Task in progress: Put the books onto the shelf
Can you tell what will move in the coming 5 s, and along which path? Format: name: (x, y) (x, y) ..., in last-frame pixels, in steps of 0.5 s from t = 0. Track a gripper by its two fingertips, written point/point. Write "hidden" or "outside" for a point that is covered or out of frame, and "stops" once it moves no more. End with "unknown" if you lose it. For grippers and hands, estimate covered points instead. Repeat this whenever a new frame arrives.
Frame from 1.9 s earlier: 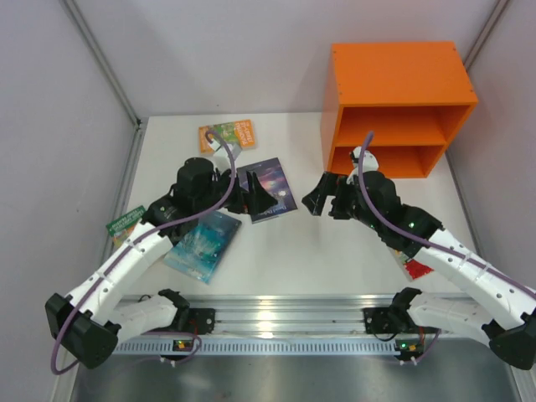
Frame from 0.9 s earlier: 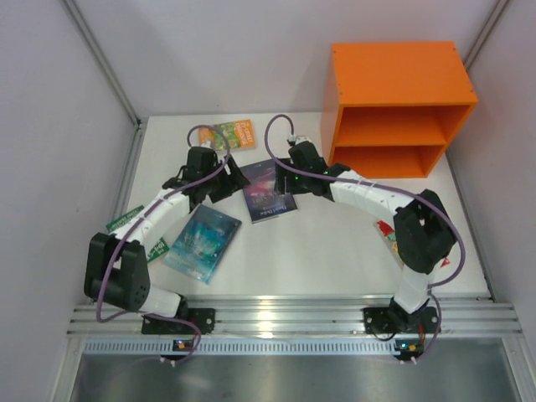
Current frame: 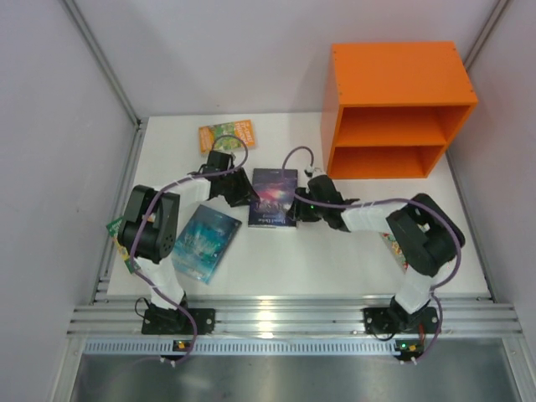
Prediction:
purple galaxy-cover book: (273, 198) (299, 228) (299, 228) (296, 227) (294, 225) (294, 224) (297, 223) (306, 227) (334, 215) (367, 189) (390, 163)
robot's left gripper: (250, 202)/(259, 198) (275, 236)/(285, 233) (267, 224)/(277, 220) (273, 226)/(274, 226) (271, 226)/(271, 225) (280, 230)/(280, 230) (281, 231)/(281, 231) (276, 223)/(285, 219) (262, 205)/(283, 195) (258, 212)/(279, 202) (258, 217)/(278, 207)
robot's right gripper: (288, 215)/(297, 215) (317, 241)/(327, 243) (316, 225)/(329, 228) (305, 223)/(317, 227) (305, 226)/(314, 232) (295, 213)/(299, 217) (307, 225)/(312, 227) (308, 229)/(311, 230) (347, 212)/(349, 215) (375, 188)/(377, 191) (396, 166)/(398, 170)

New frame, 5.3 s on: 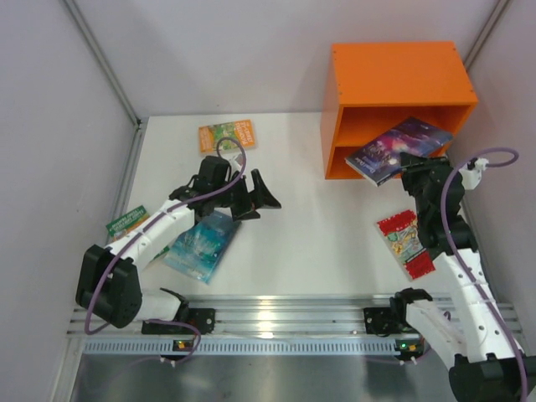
purple galaxy-cover book: (399, 150) (394, 140) (389, 131) (383, 126) (377, 130) (374, 134) (375, 135) (378, 130) (376, 122) (373, 115) (372, 113)
robot's left gripper: (260, 215)/(279, 205) (263, 213)/(281, 203) (265, 216)/(283, 206) (266, 218)/(283, 208) (266, 220)/(283, 210) (266, 221)/(283, 211) (268, 223)/(286, 214) (270, 225)/(288, 216) stops
robot's right gripper: (404, 154)/(405, 158) (405, 137)/(405, 142) (395, 131)/(395, 135) (382, 129)/(383, 133) (370, 139)/(372, 148) (365, 146)/(367, 155) (367, 147)/(367, 154) (374, 141)/(373, 146) (370, 130)/(370, 134) (363, 124)/(364, 128) (360, 124)/(361, 130)

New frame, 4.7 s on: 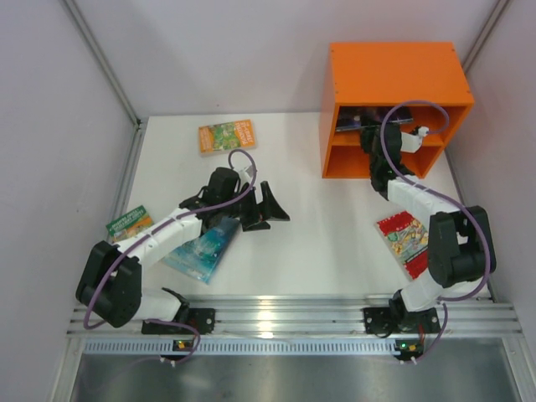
robot's right gripper: (361, 120)/(362, 125) (359, 124)/(360, 132) (351, 123)/(354, 134) (350, 125)/(353, 137) (350, 130)/(352, 139) (350, 133)/(352, 138) (349, 131)/(351, 136) (365, 131)/(367, 139) (381, 133)/(382, 142) (374, 132)/(375, 137) (373, 132)/(373, 135)

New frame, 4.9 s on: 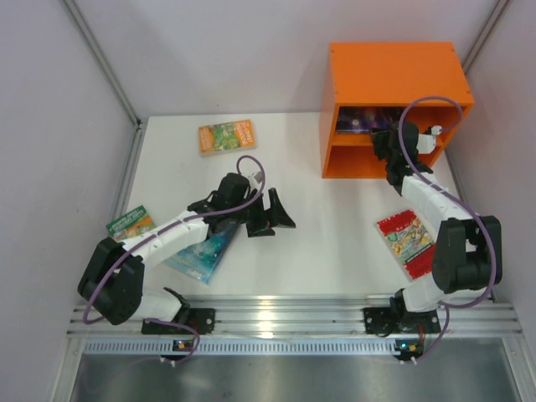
teal ocean-cover book: (203, 243) (203, 243) (203, 243) (203, 243) (203, 243) (206, 242) (256, 241) (279, 242) (281, 240) stops
robot's left gripper: (275, 232)/(294, 225) (275, 232)/(294, 225) (264, 212)/(285, 208) (195, 228)/(215, 209) (166, 232)/(185, 211) (179, 236)/(197, 222) (231, 233)/(245, 227) (243, 234)/(259, 229) (255, 246)/(261, 244) (262, 243)/(263, 242) (264, 245)/(265, 244)
robot's right gripper: (373, 132)/(373, 136) (373, 130)/(374, 136) (369, 158)/(375, 172) (287, 207)/(303, 216) (234, 218)/(250, 224) (232, 229)/(240, 232) (277, 215)/(281, 217) (302, 226)/(315, 229) (291, 239)/(305, 242) (292, 225)/(303, 232) (297, 235)/(308, 240)

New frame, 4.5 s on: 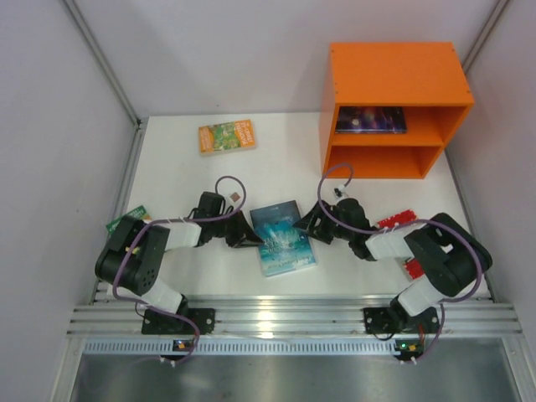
teal ocean-cover book: (282, 238) (284, 238) (286, 238) (287, 238) (284, 237) (281, 235) (286, 234) (298, 235) (302, 241) (302, 246) (298, 231)
robot's left gripper: (262, 243)/(263, 242) (264, 245)/(265, 244) (266, 245)/(267, 244) (268, 247)/(269, 246) (269, 254)/(270, 253) (273, 236)/(273, 236) (281, 222)/(281, 222) (292, 227)/(292, 227) (301, 228)/(301, 228) (279, 227)/(288, 224) (260, 229)/(272, 223)
robot's right gripper: (292, 225)/(303, 232) (297, 236)/(308, 240) (298, 234)/(308, 240) (298, 221)/(307, 228) (285, 212)/(291, 214) (279, 236)/(287, 235) (280, 234)/(292, 233) (287, 235)/(302, 233) (305, 235)/(312, 235) (309, 243)/(314, 243) (311, 230)/(314, 232)

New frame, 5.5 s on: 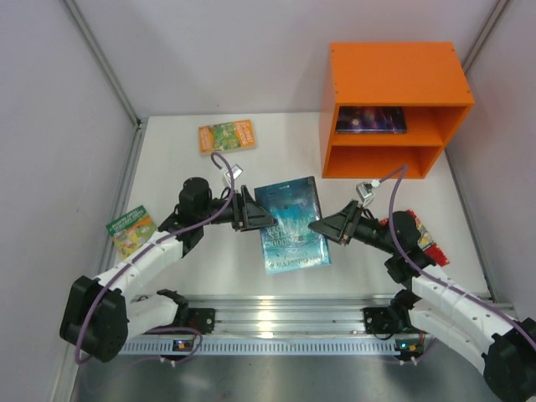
teal ocean-cover book: (292, 224) (294, 229) (296, 232) (320, 213) (360, 184) (382, 162) (395, 144) (396, 132) (390, 124) (382, 117) (378, 110)
robot's left gripper: (271, 224)/(277, 220) (279, 224)/(280, 222) (281, 227)/(282, 225) (256, 198)/(263, 189) (241, 217)/(253, 209) (242, 228)/(253, 219) stops
robot's right gripper: (310, 223)/(310, 225) (308, 232)/(311, 233) (307, 235)/(308, 235) (322, 222)/(323, 223) (366, 187)/(367, 191) (388, 167)/(389, 172) (396, 147)/(396, 152) (398, 132)/(398, 137) (380, 123)/(380, 127) (373, 115)/(373, 120) (371, 112)/(371, 117)

